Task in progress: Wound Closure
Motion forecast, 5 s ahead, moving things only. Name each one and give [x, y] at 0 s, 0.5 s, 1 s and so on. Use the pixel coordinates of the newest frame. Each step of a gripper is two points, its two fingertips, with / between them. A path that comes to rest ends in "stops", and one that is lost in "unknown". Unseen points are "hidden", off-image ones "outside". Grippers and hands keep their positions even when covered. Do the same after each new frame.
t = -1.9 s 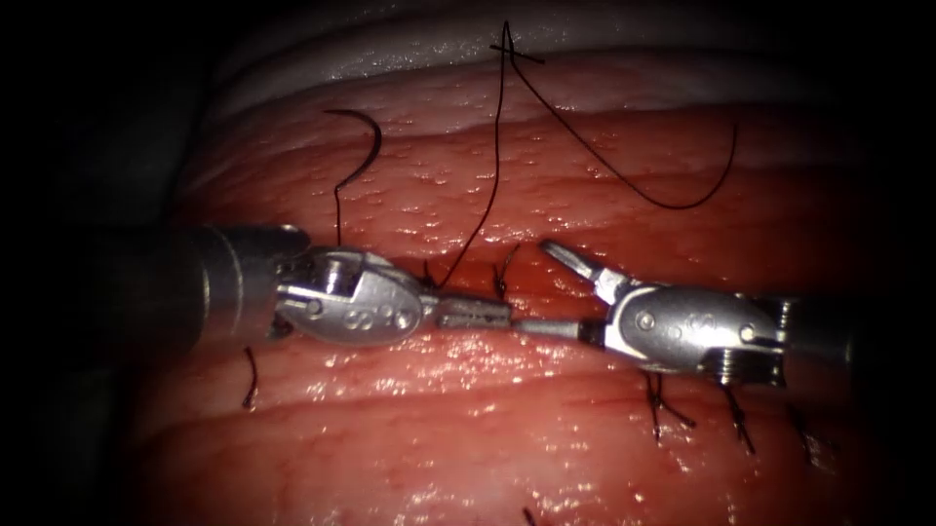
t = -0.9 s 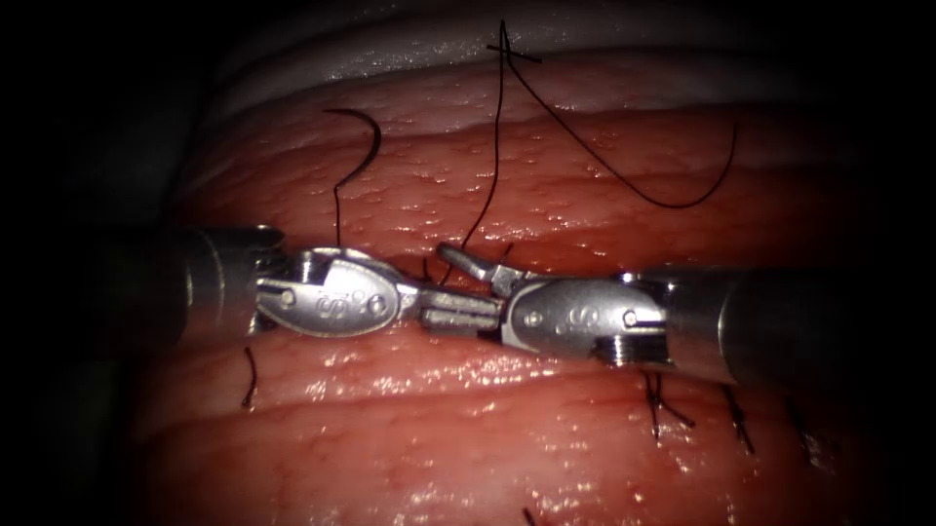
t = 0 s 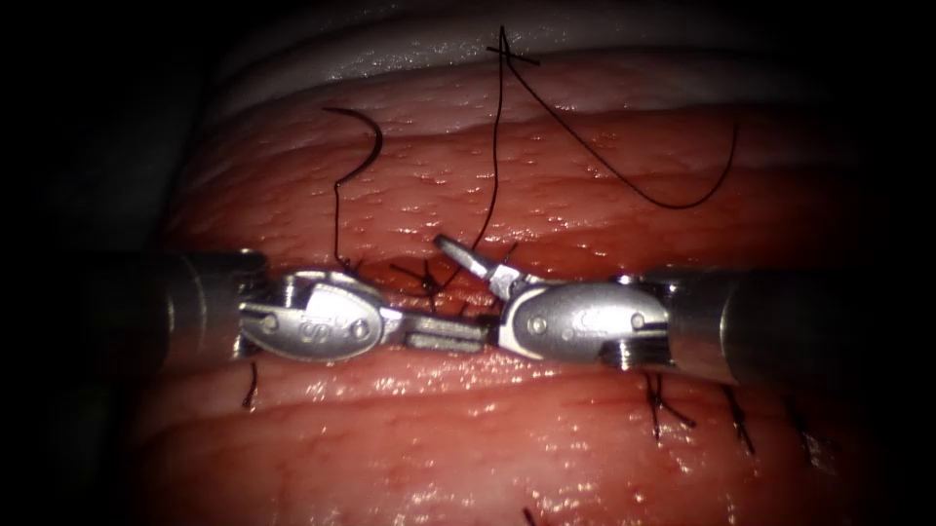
curved suture needle: [366, 137] [366, 137] [366, 137] [366, 137] [366, 137] [366, 137] [366, 137] [366, 137] [366, 137] [363, 131] [370, 114]
long black suture thread: [515, 168] [515, 168] [515, 168] [515, 168] [515, 168] [515, 168] [515, 168] [515, 168] [515, 168] [524, 164] [555, 140]
short black thread offcut: [459, 326] [374, 444] [324, 425] [266, 347] [241, 325] [239, 341] stops
left gripper: [487, 333]/[484, 346] [402, 449]/[399, 463] [353, 415]/[343, 508] [295, 325]/[297, 473] [264, 298]/[273, 446] [240, 270]/[248, 407] [206, 196]/[216, 333] [287, 98]/[283, 213] [369, 55]/[347, 139] [385, 96]/[361, 141] [384, 107]/[378, 117]
right gripper: [437, 238]/[427, 324] [538, 272]/[513, 357] [561, 277]/[538, 360] [570, 284]/[548, 365] [559, 293]/[537, 373] [556, 304]/[534, 384] [563, 316]/[541, 395] [574, 324]/[550, 402] [581, 330]/[555, 410] [579, 338]/[554, 417] [593, 351]/[555, 434]

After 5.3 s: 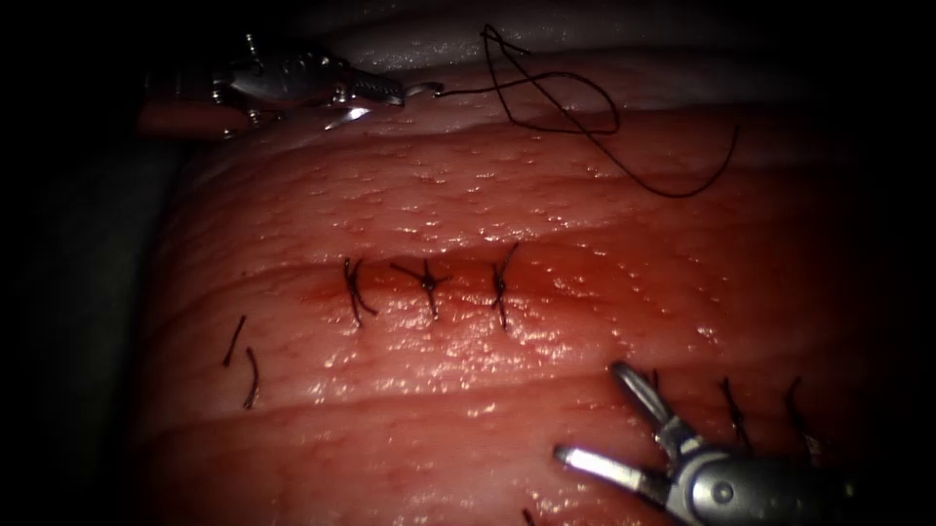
curved suture needle: [385, 101] [468, 158] [500, 209] [519, 221] [536, 223] [544, 240] [545, 252] [541, 264] [536, 276] [532, 287] [529, 293]
long black suture thread: [581, 113] [648, 145] [674, 168] [694, 181] [715, 192] [721, 196] [712, 196] [697, 185] [679, 172] [664, 161] [658, 162]
left gripper: [405, 89]/[402, 101] [490, 139]/[492, 156] [520, 185]/[523, 202] [528, 205]/[534, 227] [533, 218]/[544, 249] [496, 196]/[543, 333] [528, 249]/[545, 326] [534, 271]/[541, 319] [535, 285]/[534, 312] [535, 297]/[529, 308] [533, 301]/[527, 313]
right gripper: [616, 365]/[557, 453] [611, 246]/[545, 314] [589, 167]/[524, 228] [568, 158]/[520, 203] [549, 164]/[522, 190] [554, 178]/[532, 201] [546, 192]/[525, 219] [547, 190]/[517, 237] [550, 185]/[509, 255] [550, 185]/[504, 270] [538, 206]/[506, 270]

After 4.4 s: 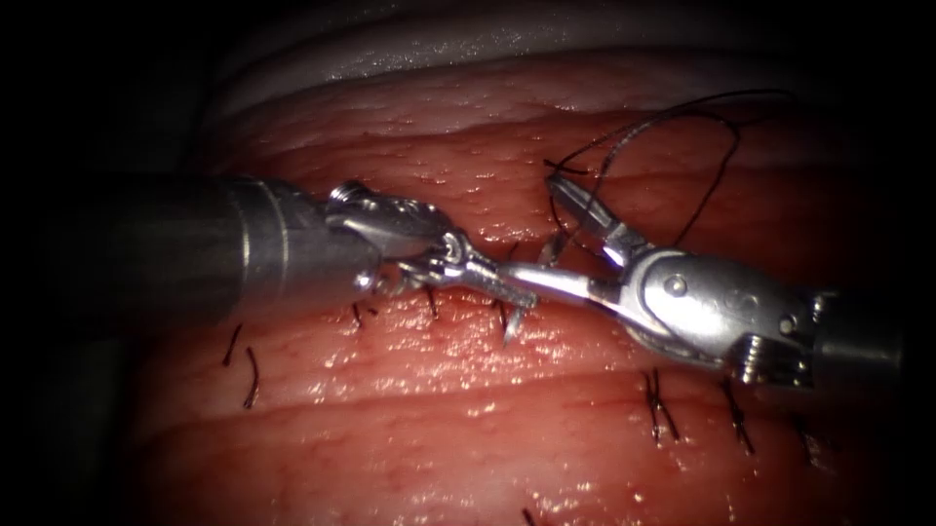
curved suture needle: [532, 286] [529, 291] [526, 297] [539, 291] [595, 245] [609, 215] [590, 220] [576, 220] [563, 226] [555, 248] [547, 286]
long black suture thread: [665, 161] [660, 162] [654, 164] [652, 170] [660, 158] [658, 146] [656, 146] [649, 145] [636, 148] [618, 161] [605, 198]
left gripper: [535, 297]/[529, 307] [533, 300]/[527, 312] [531, 304]/[525, 317] [523, 300]/[517, 337] [527, 269]/[521, 384] [575, 353]/[577, 387] [579, 359]/[578, 370] [565, 370]/[565, 383] [558, 374]/[560, 389] [546, 378]/[549, 395] [533, 375]/[534, 391]
right gripper: [553, 181]/[503, 270] [540, 202]/[505, 270] [528, 222]/[507, 270] [529, 225]/[515, 253] [584, 179]/[574, 205] [593, 153]/[588, 178] [571, 164]/[566, 191] [556, 165]/[551, 192] [546, 170]/[540, 195] [539, 191]/[532, 217] [535, 233]/[528, 256]

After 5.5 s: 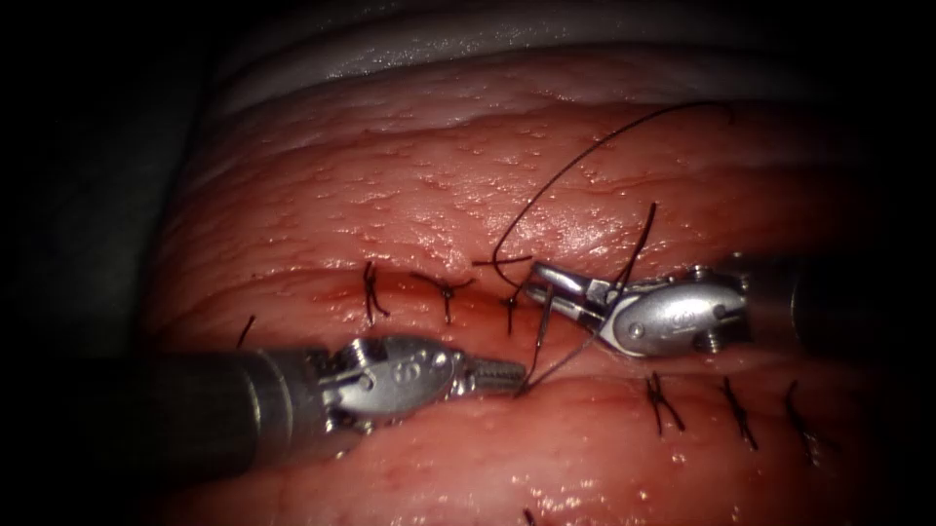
curved suture needle: [546, 314] [544, 319] [526, 339] [581, 316] [586, 274] [589, 250] [587, 237] [566, 239] [552, 263] [550, 291] [550, 287]
long black suture thread: [597, 238] [616, 254] [597, 229] [643, 172] [636, 140] [633, 117] [633, 98] [615, 93] [580, 111] [584, 121] [585, 126]
left gripper: [526, 371]/[525, 386] [522, 373]/[522, 389] [518, 374]/[518, 390] [532, 361]/[534, 376] [562, 334]/[564, 352] [571, 332]/[575, 352] [563, 359]/[566, 378] [558, 363]/[561, 382] [553, 364]/[556, 384] [549, 378]/[550, 390] [545, 371]/[547, 386]
right gripper: [535, 269]/[526, 291] [532, 278]/[524, 300] [516, 307]/[513, 323] [559, 281]/[553, 302] [554, 241]/[551, 264] [553, 213]/[553, 238] [555, 193]/[553, 219] [542, 189]/[539, 208] [526, 217]/[525, 236] [524, 260]/[524, 277] [523, 236]/[522, 271]

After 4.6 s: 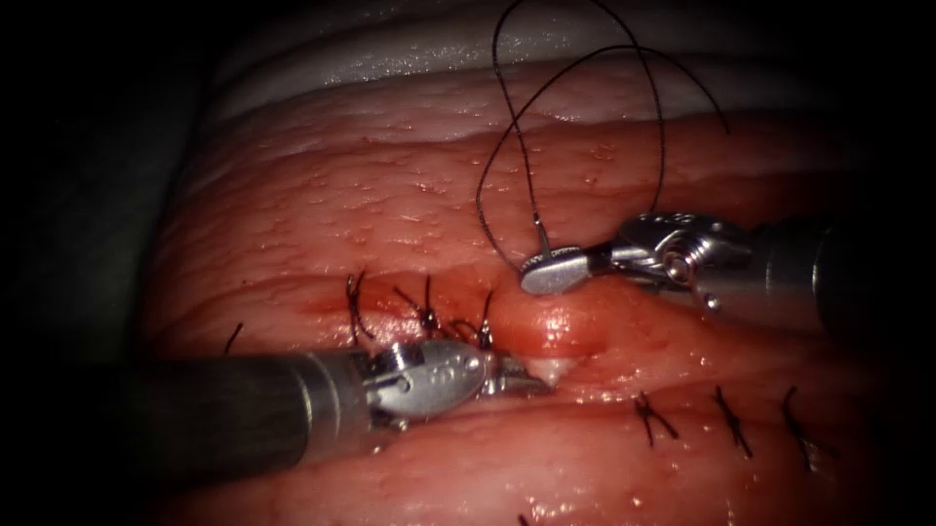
curved suture needle: [550, 297] [550, 284] [550, 274] [549, 290] [549, 326] [549, 332] [554, 320] [559, 309] [558, 266] [547, 177] [537, 87]
long black suture thread: [585, 123] [585, 127] [584, 130] [581, 134] [584, 142] [583, 145] [583, 153] [582, 160] [580, 167] [573, 172] [567, 177]
left gripper: [548, 381]/[548, 392] [544, 368]/[547, 385] [541, 359]/[545, 380] [536, 363]/[540, 381] [526, 357]/[528, 386] [528, 340]/[529, 387] [555, 329]/[553, 364] [581, 318]/[578, 341] [593, 278]/[589, 298] [585, 196]/[581, 224] [576, 114]/[573, 151]
right gripper: [524, 269]/[524, 285] [523, 227]/[521, 267] [522, 190]/[519, 239] [524, 199]/[520, 218] [527, 232]/[524, 262] [540, 235]/[539, 285] [567, 239]/[565, 288] [594, 242]/[591, 290] [608, 254]/[605, 297] [602, 280]/[600, 310] [596, 306]/[595, 323]

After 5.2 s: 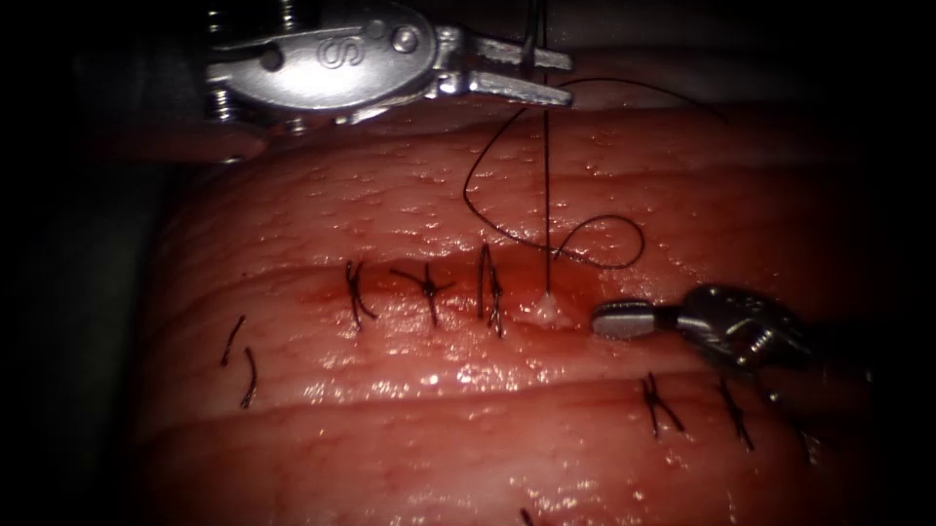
curved suture needle: [531, 38] [537, 148] [544, 256] [552, 276] [560, 283] [570, 286] [604, 277] [613, 288] [600, 305] [587, 287] [576, 272]
left gripper: [570, 61]/[569, 99] [569, 198]/[568, 230] [571, 325]/[570, 351] [581, 344]/[579, 368] [590, 352]/[586, 374] [596, 335]/[595, 403] [568, 315]/[567, 364] [554, 332]/[551, 343] [547, 302]/[541, 310] [539, 322]/[532, 331] [532, 338]/[525, 348]
right gripper: [595, 311]/[594, 326] [607, 276]/[607, 304] [613, 244]/[615, 278] [579, 254]/[580, 277] [543, 269]/[542, 284] [536, 261]/[534, 272] [571, 237]/[570, 250] [581, 241]/[581, 257] [566, 256]/[566, 273] [556, 232]/[556, 251] [548, 213]/[548, 234]

